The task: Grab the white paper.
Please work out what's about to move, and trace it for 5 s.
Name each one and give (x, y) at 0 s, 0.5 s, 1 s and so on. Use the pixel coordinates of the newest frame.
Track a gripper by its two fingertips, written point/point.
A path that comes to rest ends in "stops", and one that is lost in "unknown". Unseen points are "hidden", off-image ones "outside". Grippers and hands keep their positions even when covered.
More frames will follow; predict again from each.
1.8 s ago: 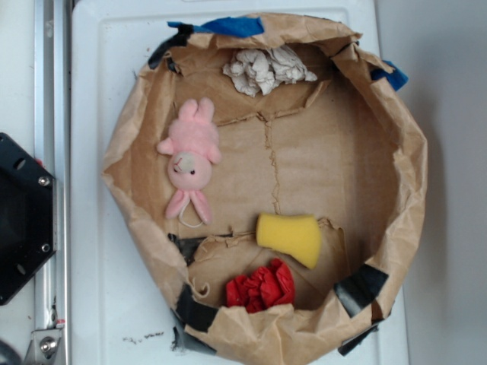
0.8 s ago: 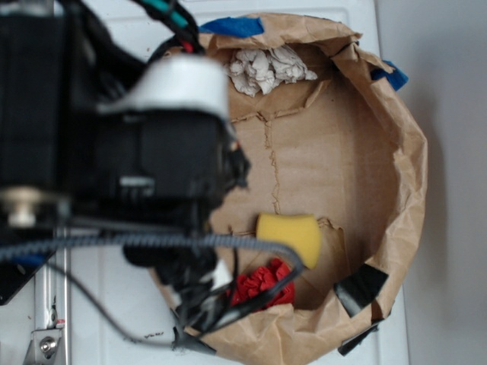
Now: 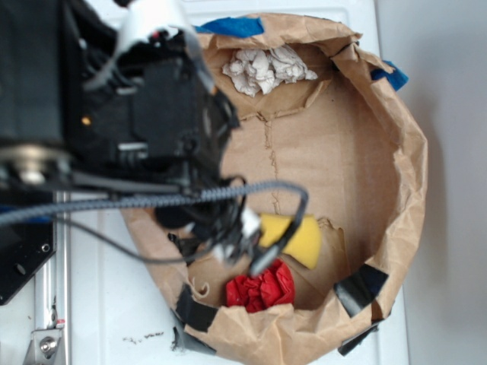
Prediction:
robot's right gripper: (173, 160)/(237, 227) (224, 148)/(292, 189) (239, 107)/(305, 137) (237, 90)/(303, 118) (234, 85)/(300, 114) (244, 91)/(307, 113) (253, 86)/(317, 108) (254, 74)/(318, 95) (235, 63)/(303, 75) (241, 61)/(307, 74) (213, 76)/(273, 94)

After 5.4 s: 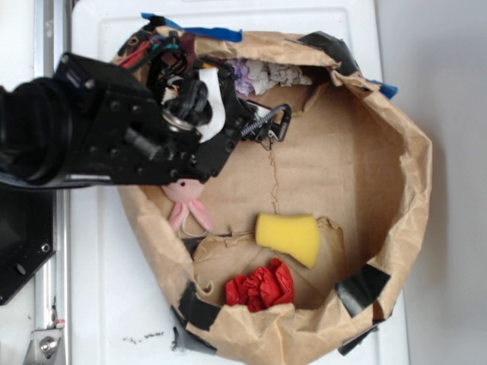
crumpled white paper: (265, 74) (265, 73) (265, 70) (266, 65) (269, 60) (275, 57) (282, 56) (285, 55) (286, 55) (286, 55) (286, 60)
robot's right gripper: (190, 84)/(243, 100) (194, 85)/(221, 92) (188, 83)/(241, 96) (197, 76)/(260, 87) (207, 66)/(270, 73) (213, 64)/(276, 71) (230, 51)/(290, 61) (244, 53)/(282, 59) (249, 55)/(277, 59) (251, 56)/(274, 60) (244, 66)/(268, 72)

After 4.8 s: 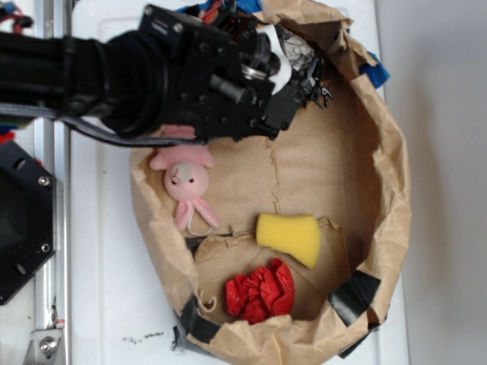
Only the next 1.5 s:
crumpled white paper: (286, 55) (285, 65) hidden hidden
robot's right gripper: (250, 59)/(274, 63) (253, 94)/(280, 104) (296, 112)/(321, 135) (284, 96)/(305, 123)

